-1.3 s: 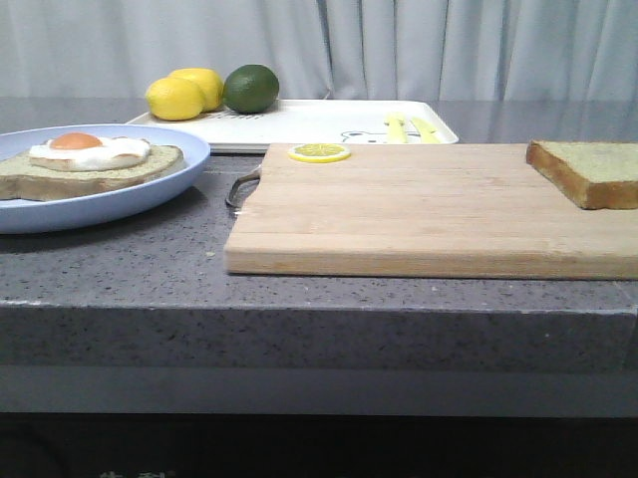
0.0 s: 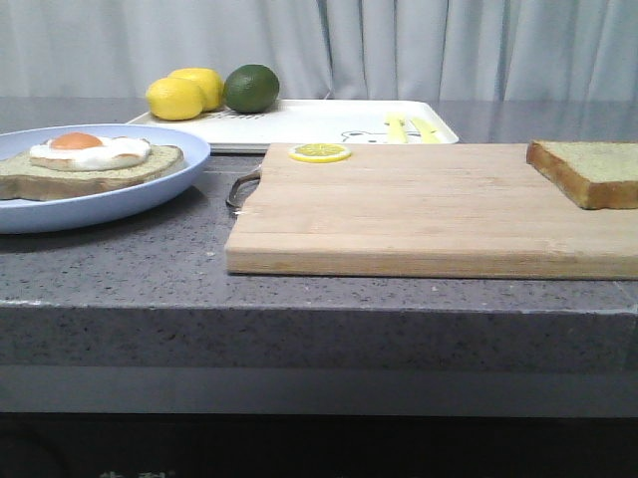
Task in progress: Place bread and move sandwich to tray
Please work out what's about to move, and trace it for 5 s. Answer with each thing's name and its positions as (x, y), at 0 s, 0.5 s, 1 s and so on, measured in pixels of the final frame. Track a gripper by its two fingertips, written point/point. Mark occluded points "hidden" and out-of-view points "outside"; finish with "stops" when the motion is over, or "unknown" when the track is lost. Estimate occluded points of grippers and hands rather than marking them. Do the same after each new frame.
plain bread slice: (600, 173) (600, 173) (600, 173) (600, 173) (600, 173) (600, 173) (600, 173) (596, 173) (591, 167) (559, 115) (479, 1)

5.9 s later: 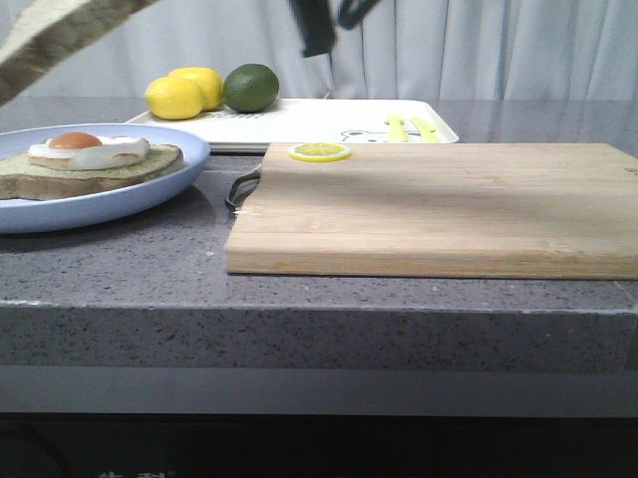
plain bread slice: (62, 35) (42, 67) (54, 87) (66, 107) (77, 122) (85, 129) stops
robot's right gripper: outside (124, 24)/(130, 38) (135, 29)/(141, 42) (152, 84)/(158, 97) (150, 71)/(170, 113) (203, 60)/(234, 102) outside outside outside outside outside

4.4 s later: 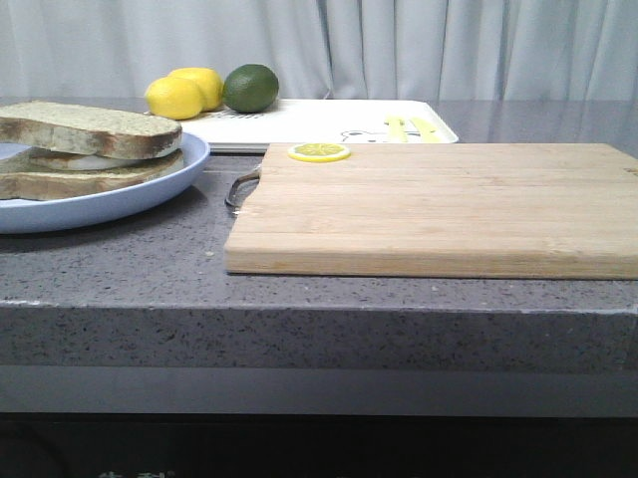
plain bread slice: (85, 129) (85, 129) (85, 129) (85, 128) (94, 90) (171, 24) (246, 21) (255, 48) (260, 79) (261, 85) (261, 85)
light blue plate: (76, 179) (76, 179) (76, 179) (76, 178) (82, 140) (144, 66) (226, 60) (245, 86) (247, 114) stops
bread slice with fried egg: (86, 167) (86, 167) (86, 167) (86, 166) (91, 131) (157, 62) (238, 54) (255, 78) (257, 104) stops
robot's left gripper: outside outside outside outside outside outside (142, 42)/(144, 40) (157, 108)/(159, 106) (151, 114)/(167, 97) outside outside

